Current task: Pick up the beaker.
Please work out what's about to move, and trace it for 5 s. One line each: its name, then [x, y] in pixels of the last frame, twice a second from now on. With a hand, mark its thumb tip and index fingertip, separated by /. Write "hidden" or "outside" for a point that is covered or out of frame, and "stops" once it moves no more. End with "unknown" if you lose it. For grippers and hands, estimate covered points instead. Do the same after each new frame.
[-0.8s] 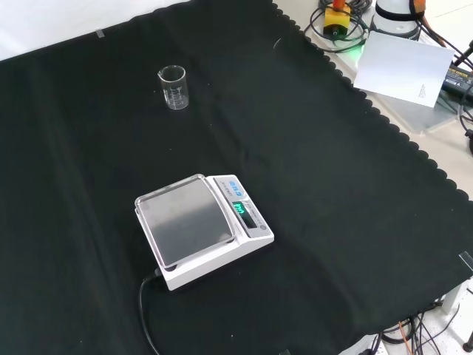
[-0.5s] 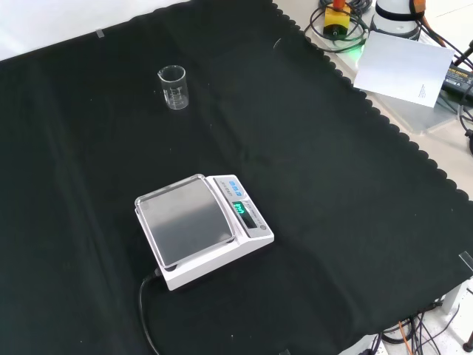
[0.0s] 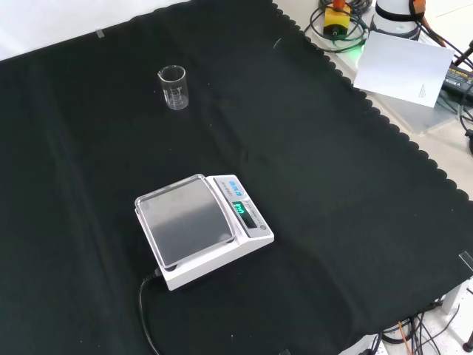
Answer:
white robot hand: outside [276, 17]/[212, 0] [246, 47]/[182, 18] [222, 46]/[163, 22] [211, 51]/[159, 31] [206, 62]/[154, 42] [200, 73]/[150, 54] [195, 84]/[145, 65] [188, 93]/[142, 77] [184, 96]/[151, 85] [183, 97]/[157, 82]

